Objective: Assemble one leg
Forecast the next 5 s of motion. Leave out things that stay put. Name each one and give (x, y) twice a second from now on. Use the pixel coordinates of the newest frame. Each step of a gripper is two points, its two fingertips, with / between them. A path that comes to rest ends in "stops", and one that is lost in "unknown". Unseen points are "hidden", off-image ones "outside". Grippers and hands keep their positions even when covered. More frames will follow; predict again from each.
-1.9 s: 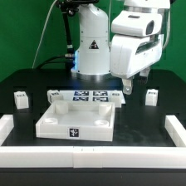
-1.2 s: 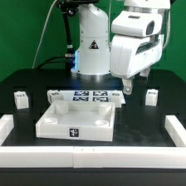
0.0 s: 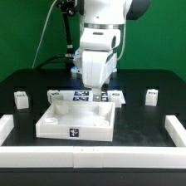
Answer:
white square tabletop: (78, 120) (78, 120) (78, 120) (78, 120) (76, 119) (81, 120) (94, 123) (102, 125) (113, 127) (124, 130) (131, 132)
robot gripper: (97, 101)/(105, 90) (95, 105)/(102, 93) (92, 108)/(99, 96) (90, 111)/(96, 100) (90, 110)/(93, 104) (96, 111)/(97, 108) (106, 113)/(106, 110) (111, 114)/(111, 111) (118, 117)/(118, 114) (126, 119)/(125, 116) (132, 121)/(131, 118)

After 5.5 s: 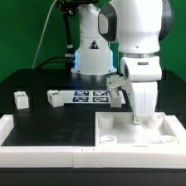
robot gripper: (137, 123)/(136, 120) (137, 125)/(135, 119) (139, 129)/(134, 115) (138, 117)/(134, 104) (136, 105)/(134, 94) (132, 98)/(136, 89) (127, 97)/(143, 91) (122, 95)/(150, 94) (124, 94)/(155, 93) (128, 93)/(159, 92) (131, 91)/(162, 91)

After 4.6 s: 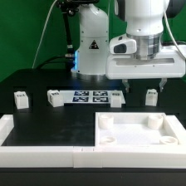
white table leg with tags: (152, 98) (152, 98) (152, 98) (151, 97) (149, 97) (147, 97) (147, 89) (149, 80) (150, 83) (150, 79) (151, 74)
robot gripper: (128, 92)/(160, 92) (132, 91)/(162, 91) (134, 92)/(163, 92) (136, 94)/(161, 94) (139, 96)/(158, 96) (142, 98)/(154, 98) (141, 88)/(155, 88) (142, 80)/(158, 79) (142, 80)/(159, 78) (143, 70)/(160, 69) (143, 61)/(160, 59)

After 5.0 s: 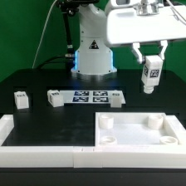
white table leg with tags: (151, 74) (146, 79) (156, 82) (181, 98) (178, 97) (175, 105) (171, 114) (171, 117) (171, 123) (170, 125) (170, 125)
robot gripper: (143, 61)/(160, 59) (136, 65)/(156, 63) (146, 67)/(167, 64) (169, 81)/(184, 78) (167, 81)/(184, 78) (162, 89)/(184, 86) (158, 98)/(181, 94) (159, 101)/(182, 97) (159, 107)/(182, 104) (154, 109)/(184, 104) (149, 110)/(184, 104)

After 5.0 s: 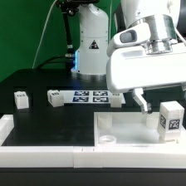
robot gripper: (149, 110)/(184, 104) (150, 105)/(184, 99) (152, 106)/(184, 99) (152, 107)/(184, 98) (154, 105)/(184, 97) (145, 109)/(184, 100) (143, 110)/(184, 101) (150, 113)/(183, 105) (156, 115)/(181, 109) (161, 115)/(180, 112) (162, 112)/(178, 115)

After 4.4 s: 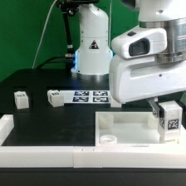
robot gripper: (160, 116)/(180, 111) (161, 113)/(178, 114) (162, 110)/(177, 117) (163, 108)/(175, 120) (153, 109)/(184, 118) (149, 113)/(184, 115) (152, 116)/(184, 113) (158, 116)/(182, 113) (160, 113)/(179, 116) (161, 110)/(176, 119) (161, 110)/(177, 119)

